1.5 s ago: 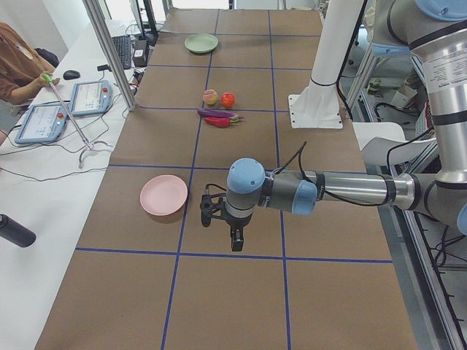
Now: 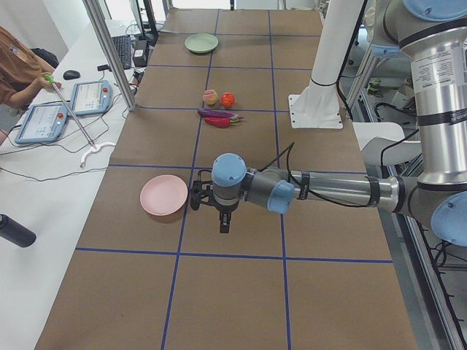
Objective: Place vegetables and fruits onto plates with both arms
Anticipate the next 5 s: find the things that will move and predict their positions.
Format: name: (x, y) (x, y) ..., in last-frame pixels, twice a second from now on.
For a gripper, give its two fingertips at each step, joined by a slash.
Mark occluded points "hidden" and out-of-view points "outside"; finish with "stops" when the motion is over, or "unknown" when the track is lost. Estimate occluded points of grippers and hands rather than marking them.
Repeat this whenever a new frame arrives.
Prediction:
purple eggplant: (218, 114) (218, 114) (218, 114) (218, 114) (218, 114) (218, 114) (218, 114) (219, 112) (219, 110) (213, 114) (203, 122)
robot's left gripper: (224, 228)/(226, 203) (209, 178)/(212, 158) (211, 146)/(215, 129) (208, 124)/(211, 109) (202, 113)/(208, 102) (205, 115)/(211, 105) (204, 116)/(210, 107) (204, 118)/(210, 109) (206, 117)/(208, 112) (203, 106)/(206, 101) (192, 119)/(194, 114)
robot's right gripper: (232, 12)/(232, 7) (232, 15)/(231, 11) (232, 21)/(231, 18) (233, 23)/(231, 20) (233, 24)/(231, 21) (234, 25)/(232, 22) (234, 25)/(232, 22) (232, 26)/(230, 23) (229, 30)/(228, 27) (227, 35)/(226, 32) (223, 46)/(223, 42)

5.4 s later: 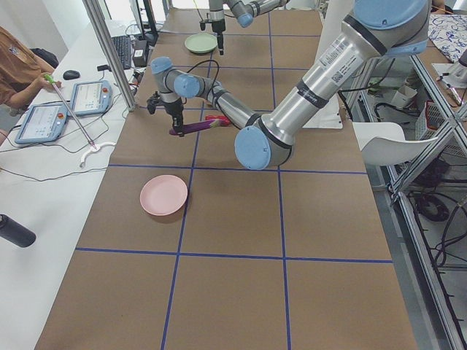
purple eggplant: (195, 128) (183, 153) (171, 178) (169, 191) (172, 195) stops
yellow-pink peach: hidden hidden (210, 97) (210, 97) (210, 97) (210, 97) (210, 97) (210, 97) (205, 87) (197, 71) (190, 54)
robot's left gripper: (178, 144)/(178, 139) (163, 181)/(162, 176) (160, 197)/(158, 191) (158, 202)/(155, 193) (158, 202)/(153, 186) (158, 201)/(154, 185) (158, 200)/(154, 184) (159, 199)/(155, 183) (157, 190)/(153, 174) (174, 155)/(169, 140) (198, 129)/(193, 116)
robot's right gripper: (222, 59)/(222, 54) (224, 73)/(224, 67) (225, 78)/(225, 72) (223, 82)/(224, 76) (210, 89)/(213, 84) (206, 92)/(211, 89) (208, 96)/(214, 92) (206, 98)/(212, 94) (206, 98)/(212, 96) (197, 85)/(204, 83) (185, 55)/(191, 53)

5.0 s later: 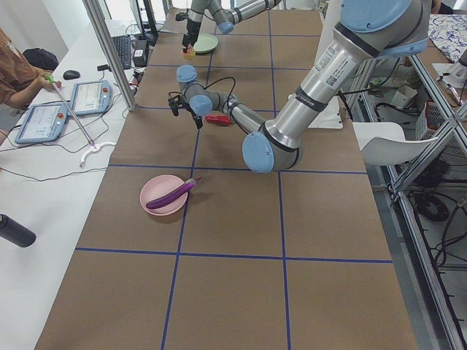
red chili pepper: (220, 120) (220, 120) (220, 120) (220, 119) (220, 117) (201, 131) (179, 152) (160, 182) (160, 188) (160, 194) (160, 194)
yellow-pink peach: (189, 53) (196, 42) (201, 35) (204, 36) stops
robot's left gripper: (199, 128)/(194, 115) (210, 124)/(205, 111) (218, 122)/(215, 109) (220, 125)/(219, 113) (221, 122)/(221, 115) (207, 122)/(206, 118) (182, 155)/(180, 150) (164, 190)/(161, 185) (165, 193)/(157, 180) (165, 188)/(156, 174) (166, 187)/(156, 173)
robot's right gripper: (185, 54)/(190, 51) (190, 38)/(195, 33) (198, 38)/(203, 32) (200, 38)/(205, 31) (196, 35)/(201, 29) (200, 51)/(204, 45) (211, 68)/(215, 64) (216, 73)/(220, 69) (220, 81)/(224, 78) (225, 91)/(230, 88) (227, 98)/(232, 94)

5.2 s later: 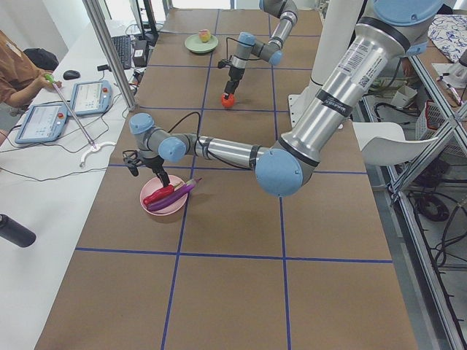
round red fruit: (228, 100) (227, 100) (222, 93) (210, 73) (197, 53) (196, 41) (201, 36) stops
robot's left gripper: (166, 186)/(156, 173) (166, 185)/(156, 172) (166, 183)/(156, 169) (167, 171)/(157, 157) (175, 163)/(165, 149) (179, 160)/(169, 144) (181, 158)/(172, 142) (191, 175)/(187, 157) (199, 202)/(200, 182) (205, 222)/(208, 200) (211, 234)/(212, 211)
robot's right gripper: (226, 100)/(231, 96) (226, 102)/(231, 98) (224, 100)/(229, 97) (207, 80)/(213, 77) (193, 54)/(199, 51) (196, 42)/(202, 37) (199, 42)/(206, 35) (200, 35)/(206, 29) (211, 19)/(213, 14) (222, 14)/(221, 9) (227, 14)/(226, 9)

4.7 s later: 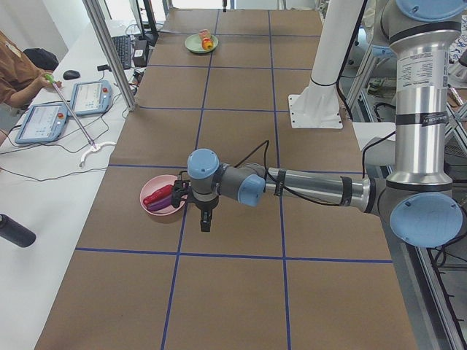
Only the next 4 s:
robot's left gripper: (207, 228)/(209, 205) (213, 235)/(213, 211) (215, 235)/(214, 211) (213, 234)/(213, 210) (215, 242)/(215, 217) (220, 249)/(220, 223) (220, 253)/(219, 226) stops

